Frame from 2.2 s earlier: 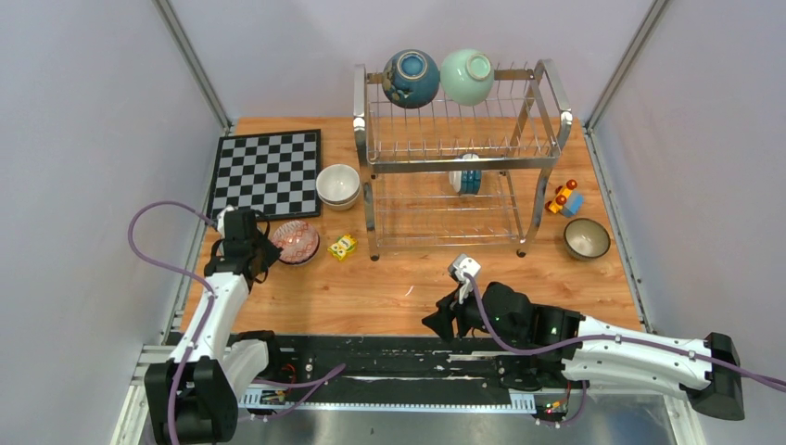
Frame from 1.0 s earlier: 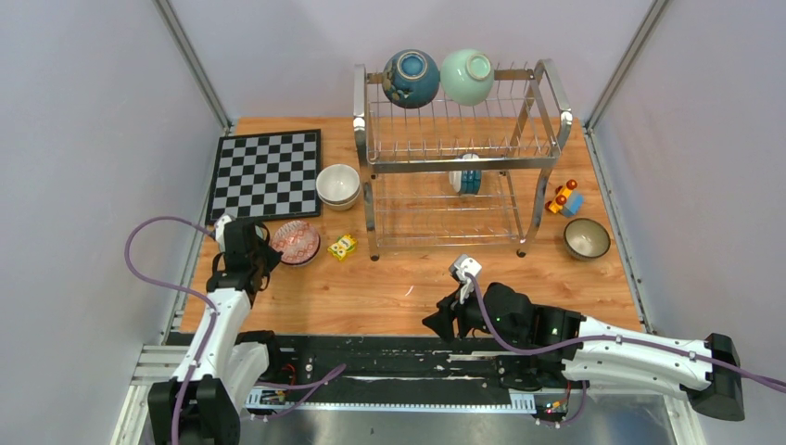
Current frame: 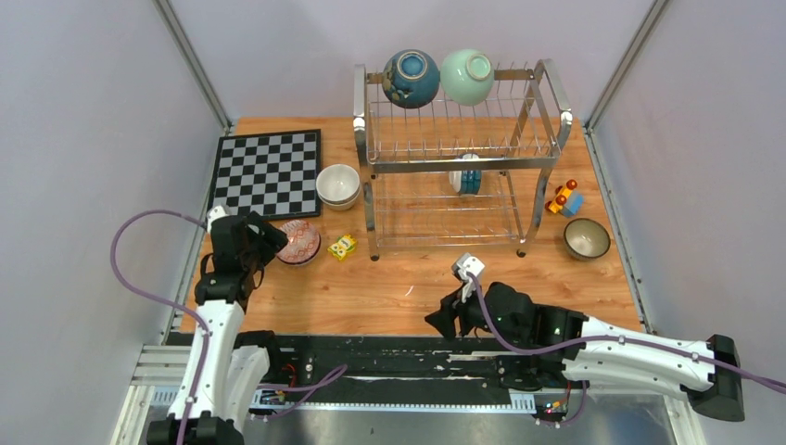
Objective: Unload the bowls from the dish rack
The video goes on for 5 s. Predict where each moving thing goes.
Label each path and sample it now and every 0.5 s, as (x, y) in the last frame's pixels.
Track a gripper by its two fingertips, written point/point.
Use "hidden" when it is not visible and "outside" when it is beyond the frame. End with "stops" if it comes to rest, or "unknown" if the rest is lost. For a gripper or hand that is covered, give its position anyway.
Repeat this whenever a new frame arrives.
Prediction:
teal bowl with white interior: (465, 175) (465, 175) (465, 175) (465, 175) (465, 175) (465, 175) (465, 173) (463, 172) (460, 169) (457, 165) (441, 165)
robot's left gripper: (262, 253)/(283, 233) (270, 235)/(297, 218) (287, 228)/(313, 213) (295, 232)/(319, 218) (296, 235)/(320, 221) (297, 238)/(320, 223) stops
robot's right gripper: (426, 316)/(440, 300) (453, 264)/(475, 245) (456, 248)/(480, 240) (453, 223)/(479, 222) (461, 201)/(486, 205) (463, 187)/(482, 190) (466, 179)/(478, 181) (462, 177)/(471, 179) (463, 179)/(465, 179) stops

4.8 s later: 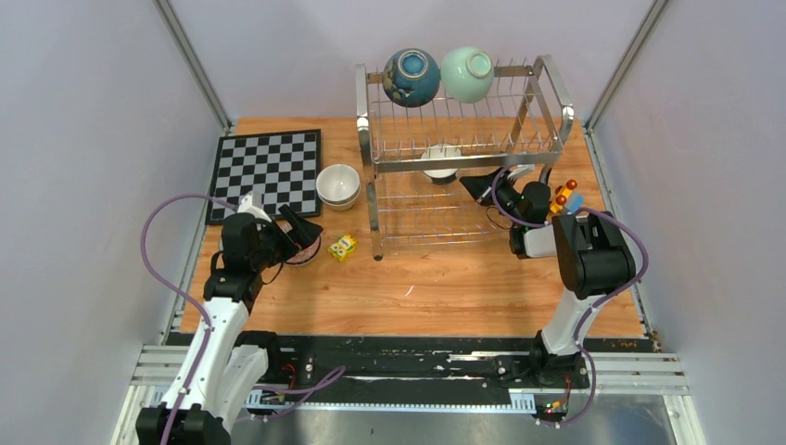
teal bowl with white interior: (441, 163) (441, 166) (445, 167) (446, 167) (446, 167) (446, 167) (444, 166) (444, 168) (442, 169) (438, 173) (427, 217)
robot's right gripper: (461, 178)/(461, 178) (459, 181)/(465, 181) (446, 197)/(460, 201) (458, 193)/(470, 206) (459, 185)/(466, 201) (458, 180)/(463, 194) (456, 175)/(459, 183) (455, 184)/(455, 185) (452, 186)/(452, 186) (451, 188)/(451, 188) (446, 217)/(446, 217)

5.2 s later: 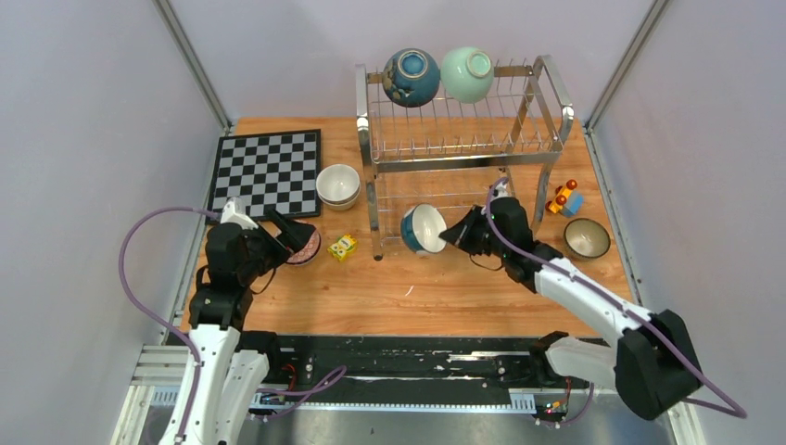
teal bowl with white interior: (424, 230) (433, 292) (438, 317) (428, 309) (421, 308) (412, 307) (405, 305) (399, 301) (395, 301) (388, 303) (372, 303)
robot's left gripper: (290, 243)/(313, 226) (287, 238)/(314, 228) (315, 265)/(343, 268) (345, 297)/(375, 310) (370, 299)/(401, 312) (370, 298)/(395, 307) (369, 299)/(385, 303) (373, 298)/(381, 300) (371, 297)/(373, 297) (368, 297)/(368, 297) (352, 295)/(353, 295)
robot's right gripper: (442, 235)/(442, 235) (454, 290)/(454, 290) (457, 301)/(457, 301) (447, 293)/(447, 293) (439, 293)/(439, 293) (427, 294)/(427, 294) (426, 292)/(426, 292) (422, 288)/(422, 288) (417, 289)/(417, 289) (407, 294)/(415, 291) (394, 298)/(424, 275)

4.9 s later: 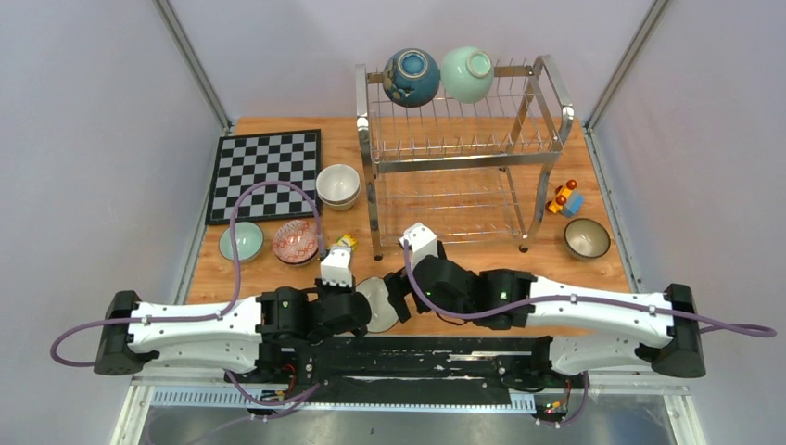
teal bowl with white interior: (375, 305) (350, 290) (331, 289) (319, 291) (310, 295) (305, 293) (301, 291) stops
robot's left gripper: (355, 297)/(356, 297) (328, 289)/(329, 289) (309, 291)/(310, 290) (297, 278)/(297, 277) (289, 306)/(289, 306) (284, 307)/(284, 307) (279, 307)/(282, 304) (275, 310)/(290, 294) (286, 283)/(310, 267) (333, 222)/(362, 223) (352, 203)/(379, 208)
robot's right gripper: (389, 298)/(420, 276) (432, 295)/(460, 272) (433, 299)/(460, 278) (433, 300)/(459, 281) (432, 301)/(458, 282) (430, 305)/(455, 286) (428, 308)/(453, 288) (427, 307)/(452, 288) (432, 302)/(458, 282) (437, 295)/(465, 276) (446, 284)/(475, 270)

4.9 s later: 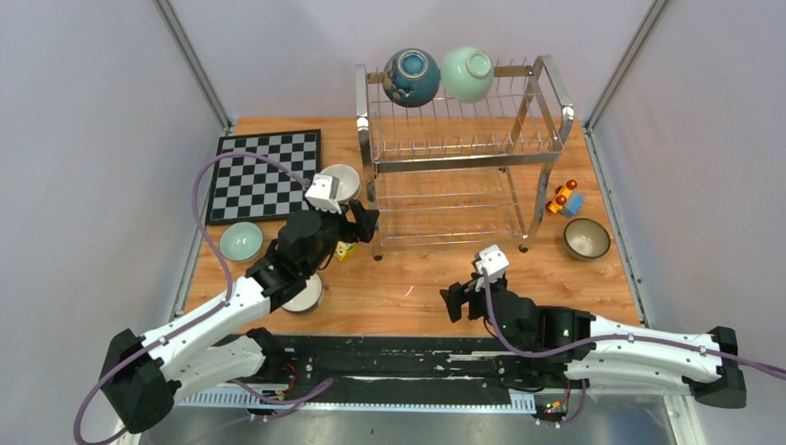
large pale green bowl: (467, 75) (467, 75) (467, 75) (467, 75) (468, 72) (467, 68) (461, 61) stops
robot's left gripper: (349, 205)/(378, 210) (364, 198)/(386, 202) (372, 198)/(385, 200) (378, 202)/(385, 203) (385, 204)/(392, 205) (400, 209)/(406, 210) (414, 212)/(419, 213) (402, 222)/(420, 226) (365, 229)/(396, 235) (329, 237)/(360, 244) (311, 242)/(343, 249)
robot's right gripper: (441, 289)/(470, 273) (482, 247)/(518, 243) (531, 213)/(567, 223) (531, 201)/(557, 212) (534, 200)/(549, 207) (539, 186)/(553, 191) (532, 163)/(552, 172) (532, 166)/(559, 179) (494, 205)/(524, 210) (412, 242)/(438, 224) (385, 224)/(406, 206)

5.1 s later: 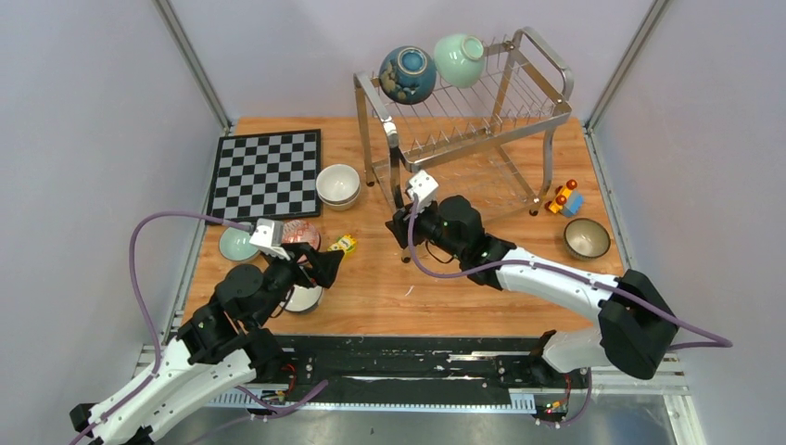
metal dish rack: (462, 145) (462, 145) (463, 146) (468, 150) (480, 159) (483, 163) (484, 165) (470, 161) (456, 156) (446, 149) (441, 145)
dark blue floral bowl: (407, 75) (407, 75) (407, 76) (411, 86) (420, 107) (422, 113) (424, 115) (411, 117) (398, 119) (393, 116) (391, 115)
large pale green bowl: (458, 60) (458, 60) (459, 61) (461, 67) (464, 81) (465, 85) (465, 86) (450, 84) (433, 82) (417, 76) (408, 73)
robot's left gripper: (310, 243)/(343, 250) (309, 243)/(342, 248) (308, 240)/(342, 245) (315, 232)/(351, 239) (331, 205)/(368, 213) (354, 186)/(387, 199) (376, 173)/(395, 182) (385, 178)/(385, 179) (368, 187)/(369, 187) (370, 191)/(371, 191) (377, 194)/(378, 194)
robot's right gripper: (386, 223)/(403, 208) (386, 221)/(408, 203) (391, 213)/(397, 208) (409, 227)/(415, 222) (441, 252)/(446, 248) (450, 258)/(455, 254) (453, 261)/(459, 256) (455, 260)/(461, 256) (452, 253)/(458, 250) (465, 239)/(469, 238) (472, 235)/(485, 234)

